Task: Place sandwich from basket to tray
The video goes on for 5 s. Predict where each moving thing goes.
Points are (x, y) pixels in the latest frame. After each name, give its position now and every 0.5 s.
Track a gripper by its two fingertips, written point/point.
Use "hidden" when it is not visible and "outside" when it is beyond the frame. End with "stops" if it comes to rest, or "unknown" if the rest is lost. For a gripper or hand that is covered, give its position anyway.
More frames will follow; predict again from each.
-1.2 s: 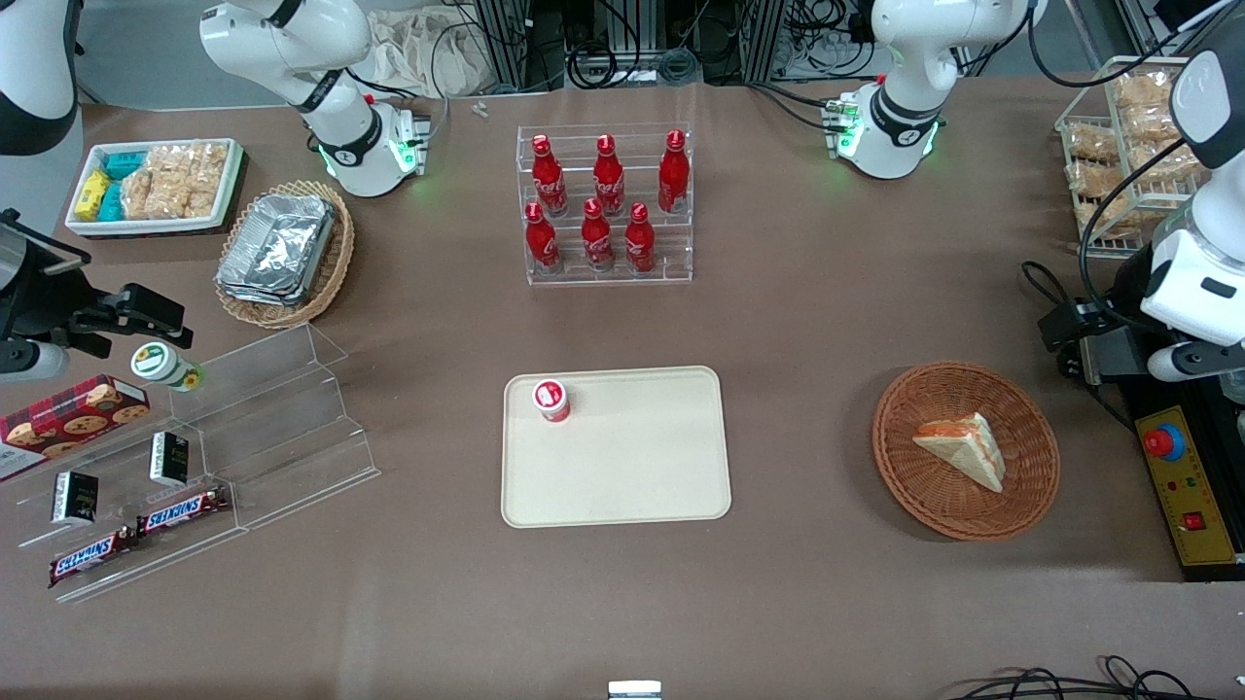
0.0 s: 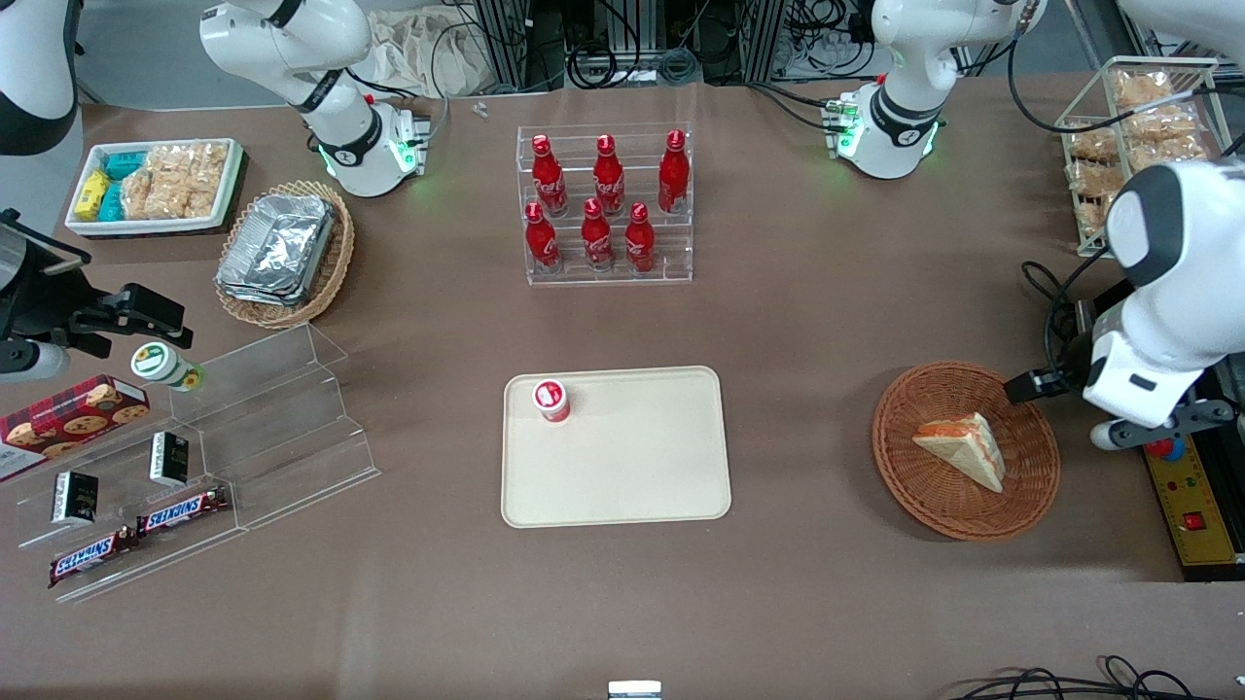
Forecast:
triangular sandwich: (965, 447) (965, 447) (965, 447) (965, 447) (973, 436) (991, 398) (923, 379) hidden hidden hidden hidden
gripper: (1012, 403)/(1075, 387) (985, 432)/(1031, 401) (981, 454)/(1013, 414) (963, 459)/(990, 419) (967, 452)/(977, 433) (1007, 400)/(1015, 388) (926, 380)/(937, 372) (815, 364)/(827, 360) (729, 406)/(741, 405) (701, 423)/(712, 422) (687, 425)/(726, 422)

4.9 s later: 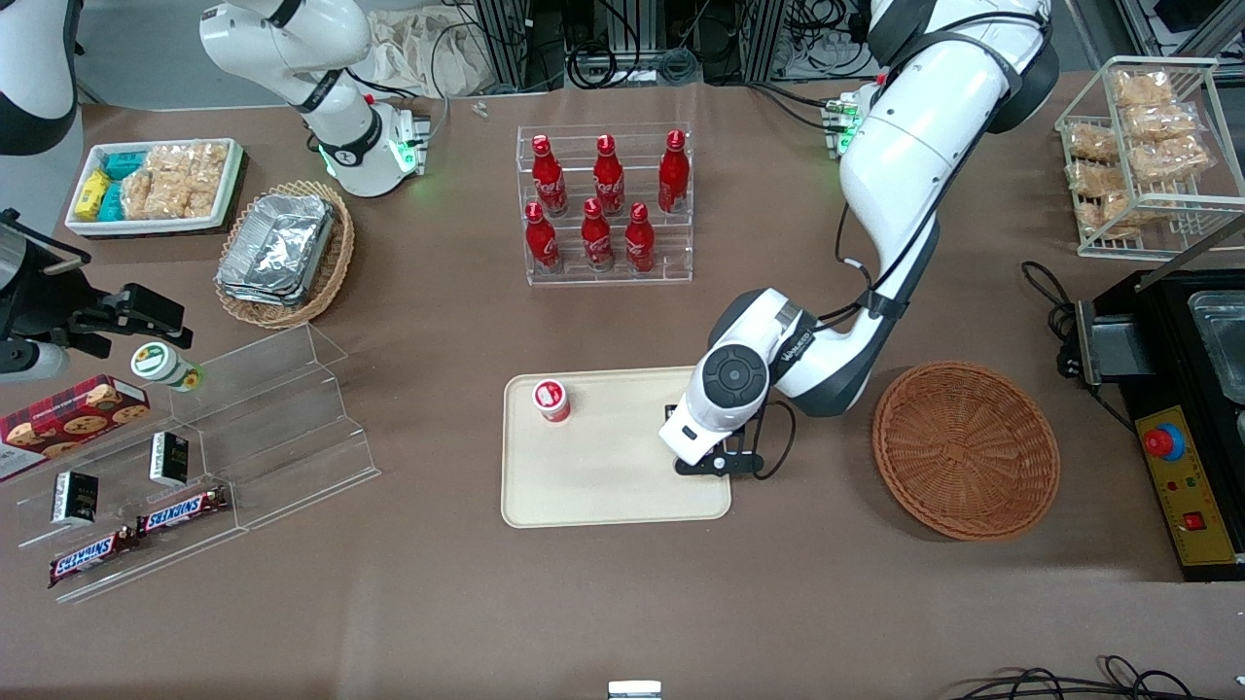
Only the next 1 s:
gripper: (690, 425)/(722, 423) (703, 415)/(759, 410) (803, 377)/(871, 376)

